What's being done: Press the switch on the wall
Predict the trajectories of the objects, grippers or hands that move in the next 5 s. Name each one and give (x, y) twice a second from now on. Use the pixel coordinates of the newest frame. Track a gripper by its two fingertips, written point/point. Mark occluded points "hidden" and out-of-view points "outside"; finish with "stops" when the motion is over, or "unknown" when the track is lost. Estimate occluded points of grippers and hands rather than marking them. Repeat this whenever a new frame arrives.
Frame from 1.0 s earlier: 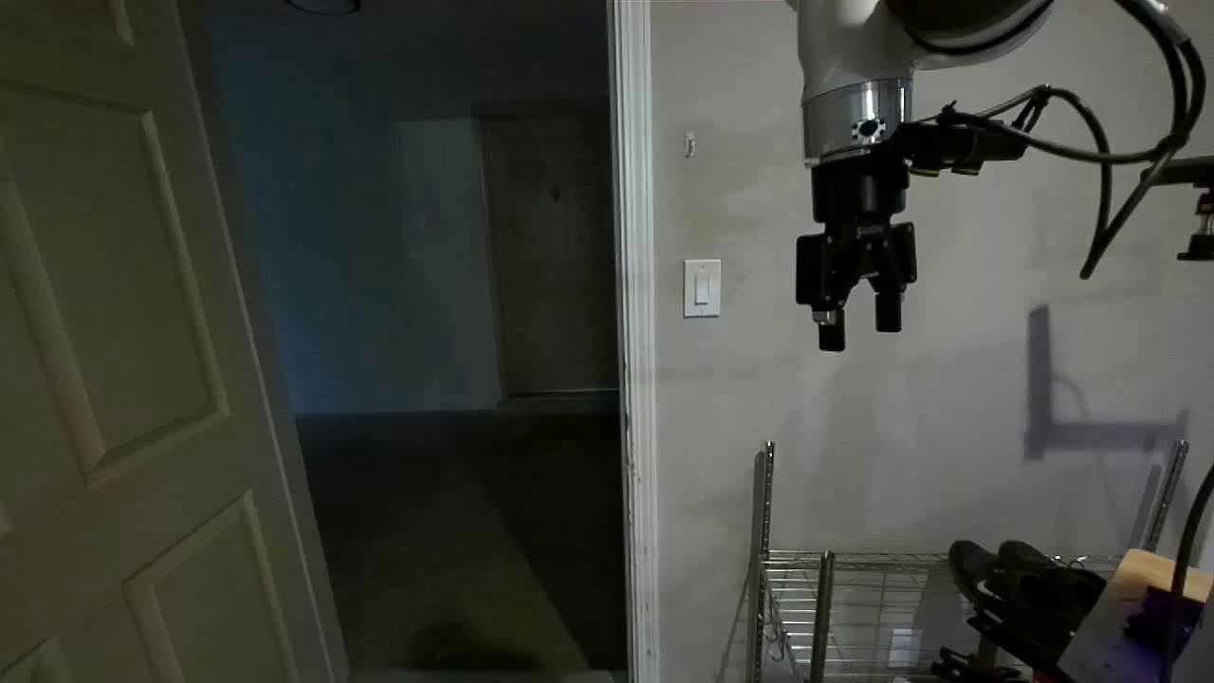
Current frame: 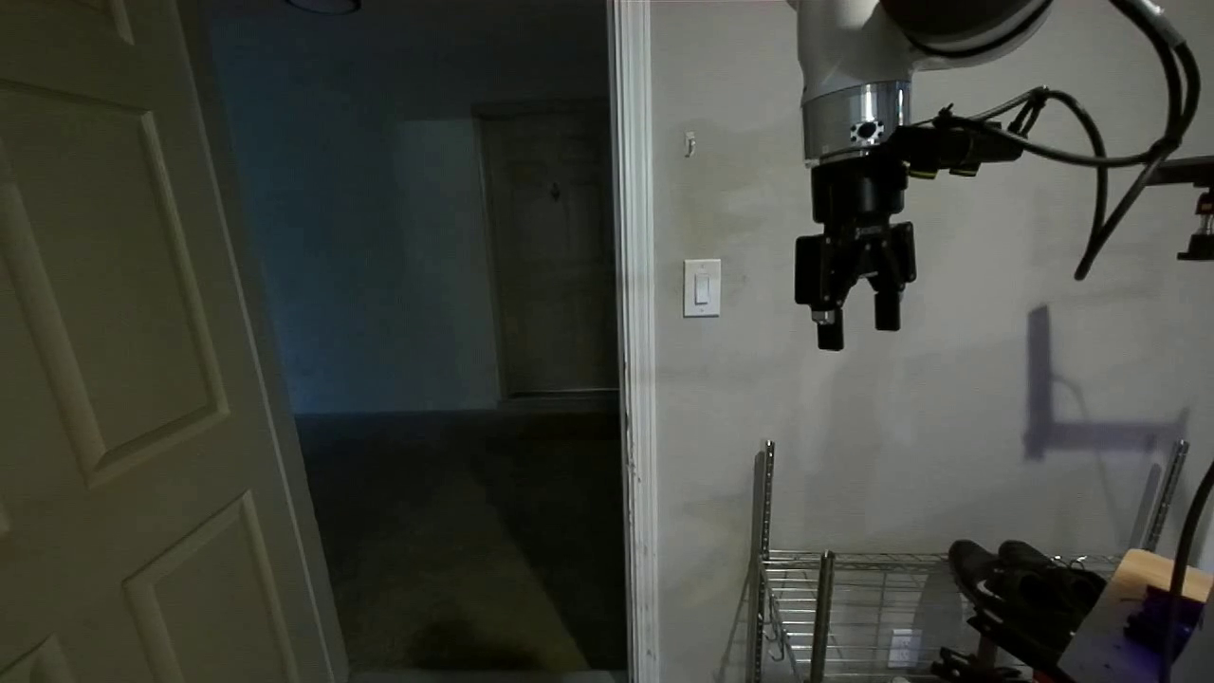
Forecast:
black robot gripper: (831, 345)/(888, 326) (804, 339)/(842, 326) (777, 332)/(797, 326) (751, 324)/(757, 324) (733, 314)/(738, 313) (717, 305)/(721, 304) (710, 304)/(715, 304) (705, 303)/(710, 303) stops

